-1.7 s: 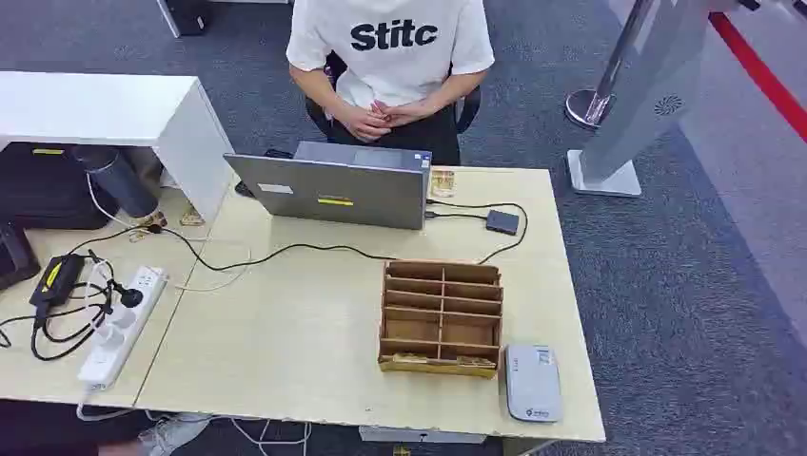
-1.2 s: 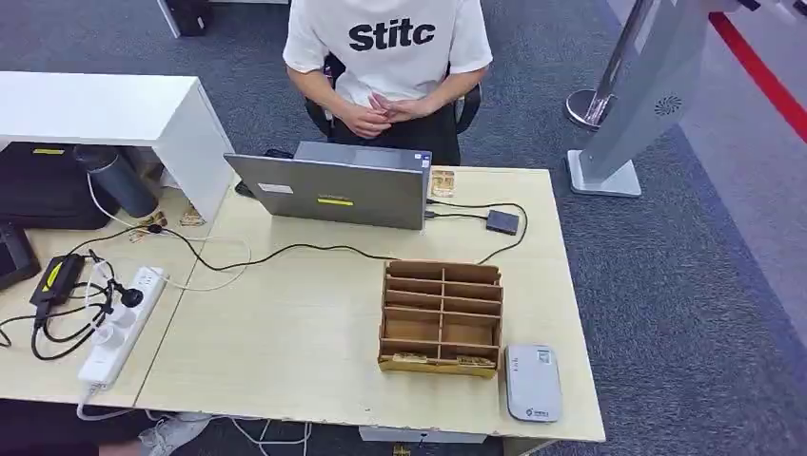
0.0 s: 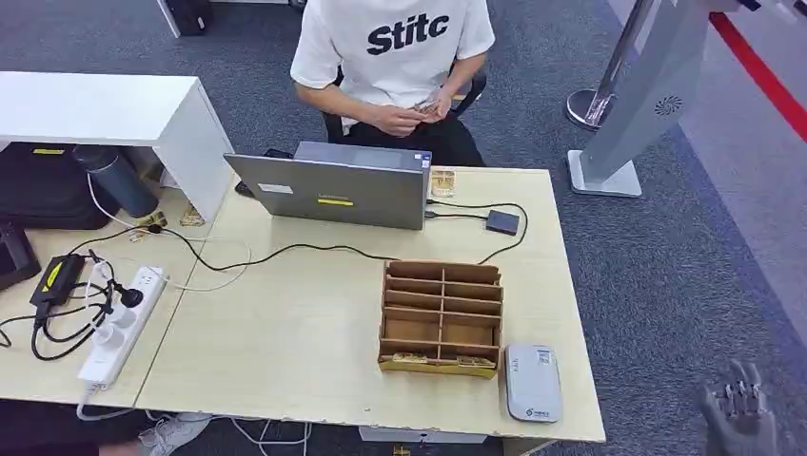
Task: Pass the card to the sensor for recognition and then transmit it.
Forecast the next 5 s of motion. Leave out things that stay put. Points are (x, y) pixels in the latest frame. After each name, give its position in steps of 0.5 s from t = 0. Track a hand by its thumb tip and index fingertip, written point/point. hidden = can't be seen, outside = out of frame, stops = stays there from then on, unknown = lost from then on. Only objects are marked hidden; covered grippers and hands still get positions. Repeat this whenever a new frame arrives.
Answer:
pale printed card: (426, 107) (432, 102) (439, 98) (443, 192) (441, 262) (426, 212) (409, 194) (409, 211) (483, 255) (519, 295) (540, 334)
robot hand: (706, 392)/(735, 362) (632, 358)/(668, 305) (557, 324)/(601, 249) (498, 298)/(524, 209) (453, 291)/(443, 193) (434, 230)/(418, 166) (417, 207)/(412, 179) (414, 219)/(418, 200) (482, 261)/(484, 243) (517, 301)/(519, 283) (538, 339)/(541, 320)
seated person's left hand (as seen): (422, 113)/(420, 121) (422, 109)/(422, 109) (421, 104)/(425, 97) (432, 195)/(440, 192) (416, 262)/(423, 257) (398, 217)/(408, 208) (386, 208)/(389, 179) (374, 127)/(378, 120) (376, 132)/(372, 139) (372, 134)/(366, 143) (366, 129)/(361, 139)
seated person's right hand (as seen): (429, 102)/(420, 116) (442, 100)/(435, 114) (456, 97)/(451, 112) (459, 110)/(454, 119) (463, 111)/(461, 120) (463, 117)/(462, 126) (462, 117)/(459, 127) (453, 114)/(448, 123) (433, 104)/(427, 112) (416, 104)/(408, 113) (400, 106)/(390, 117)

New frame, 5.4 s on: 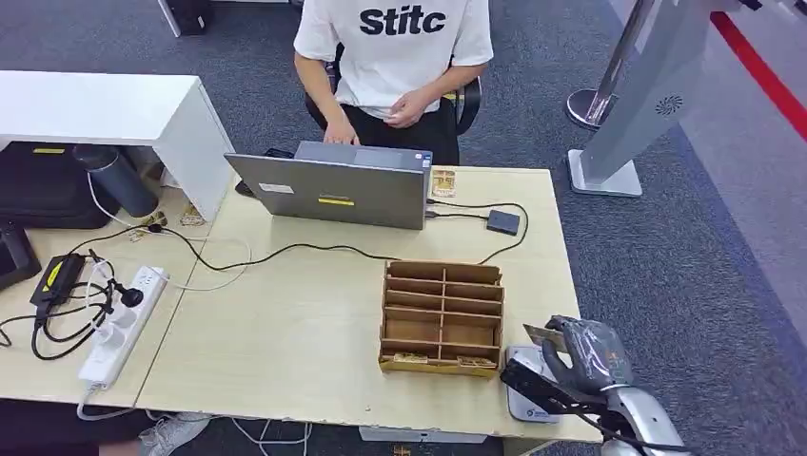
pale printed card: (547, 338) (550, 340) (549, 321) (463, 288) (377, 255) (331, 236) (310, 225) (299, 176) (287, 126) (261, 139) hidden
robot hand: (546, 343)/(550, 324) (550, 346)/(551, 326) (549, 326)/(550, 307) (465, 294)/(464, 273) (381, 262)/(379, 238) (336, 247)/(332, 221) (317, 242)/(311, 215) (317, 254)/(309, 186) (318, 266)/(307, 156) (402, 348)/(403, 218) (457, 371)/(479, 258)
seated person's left hand (as seen): (356, 137)/(349, 147) (348, 132)/(343, 144) (347, 136)/(338, 149) (342, 152)/(326, 171) (337, 168)/(315, 193) (326, 191)/(306, 224) (310, 219)/(300, 261) (294, 167)/(289, 197) (278, 114)/(278, 132) (256, 130)/(252, 139) (272, 149)/(257, 153)
seated person's right hand (as seen): (393, 108)/(385, 120) (397, 108)/(388, 120) (398, 111)/(390, 122) (402, 121)/(398, 133) (405, 131)/(406, 144) (404, 135)/(408, 149) (400, 135)/(405, 149) (397, 134)/(401, 148) stops

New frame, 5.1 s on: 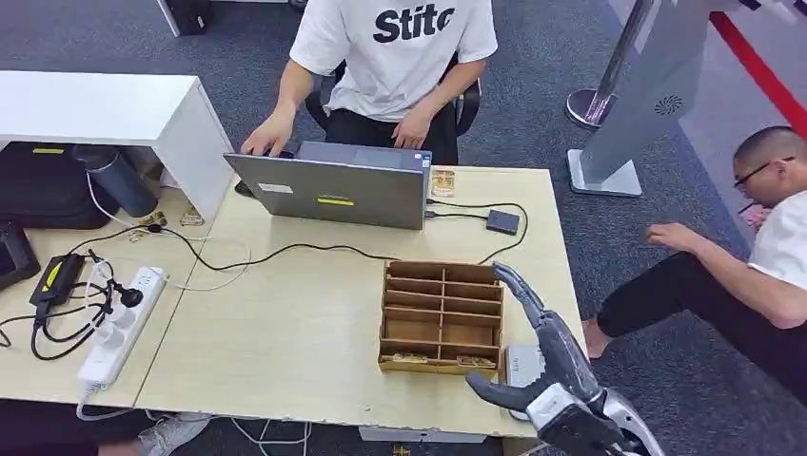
small gold card: (475, 363) (475, 363) (475, 363) (475, 363) (475, 363) (475, 363) (475, 363) (477, 362) (476, 348) (466, 316) (452, 253)
robot hand: (468, 375)/(494, 266) (467, 384)/(473, 291) (468, 393)/(455, 314) (474, 397)/(450, 326) (472, 401)/(447, 331) (474, 400)/(451, 330) (476, 391)/(458, 332) (478, 378)/(468, 344) (477, 356)/(472, 335) (470, 322)/(470, 304) (454, 261)/(456, 241)
seated person's left hand (as seen): (275, 152)/(258, 156) (334, 133)/(324, 139) (382, 119)/(376, 128) (386, 126)/(380, 135) (390, 121)/(386, 130) (391, 121)/(395, 132) (390, 122)/(394, 133) (392, 121)/(392, 132) (397, 119)/(396, 129) (399, 112)/(398, 121) (407, 132)/(408, 145)
seated person's right hand (as seen): (393, 134)/(397, 147) (396, 123)/(390, 137) (396, 117)/(386, 131) (394, 127)/(389, 142) (394, 119)/(387, 143) (392, 119)/(387, 143) (394, 113)/(388, 139) (397, 111)/(391, 136) (400, 110)/(394, 130) (397, 104)/(392, 118) (405, 114)/(404, 127)
standing person's left hand (as seen): (754, 209)/(746, 222) (667, 159)/(657, 172) (600, 97)/(588, 111) (610, 9)/(603, 24) (617, 0)/(611, 10) (612, 0)/(606, 8) (617, 0)/(613, 6) (631, 0)/(626, 5) (643, 0)/(639, 4) (649, 0)/(643, 5) outside
standing person's right hand (as seen): (653, 236)/(647, 231) (596, 222)/(587, 221) (570, 214)/(560, 220) (660, 199)/(658, 215) (723, 91)/(726, 98) (729, 61)/(730, 71) (731, 64)/(730, 77) (738, 69)/(733, 83) (741, 66)/(737, 81) (741, 71)/(738, 85) (630, 90)/(615, 109)

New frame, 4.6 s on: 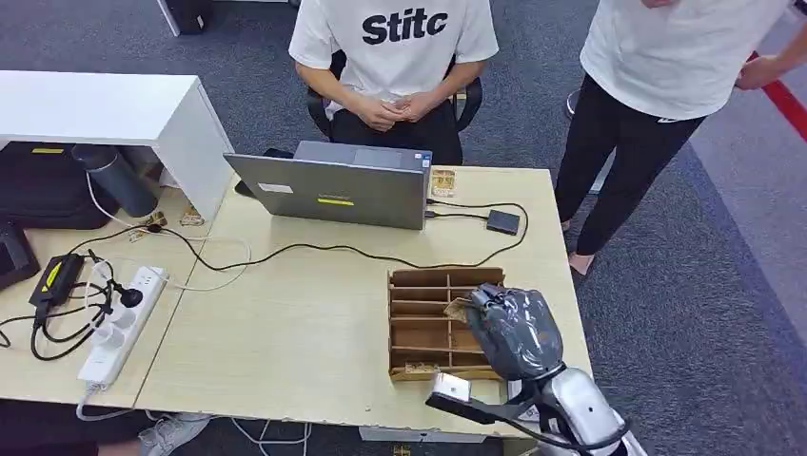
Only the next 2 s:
small gold card: (464, 310) (449, 239) (434, 169) (411, 166) (380, 78)
robot hand: (469, 315)/(469, 297) (451, 248)/(453, 227) (432, 180)/(438, 157) (422, 202)/(422, 154) (414, 218)/(438, 126)
seated person's left hand (as seen): (400, 111)/(398, 120) (409, 137)/(410, 152) (419, 164)/(421, 184) (400, 157)/(397, 178) (377, 83)/(381, 79)
seated person's right hand (as seen): (396, 103)/(392, 116) (407, 117)/(407, 130) (419, 130)/(422, 145) outside (434, 111)/(440, 118)
standing person's left hand (as seen): (651, 0)/(644, 5) outside outside (618, 4)/(613, 11) outside
standing person's right hand (as seen): (741, 72)/(738, 86) (603, 95)/(584, 115) (464, 118)/(431, 144) (419, 146)/(403, 154) (424, 149)/(415, 156)

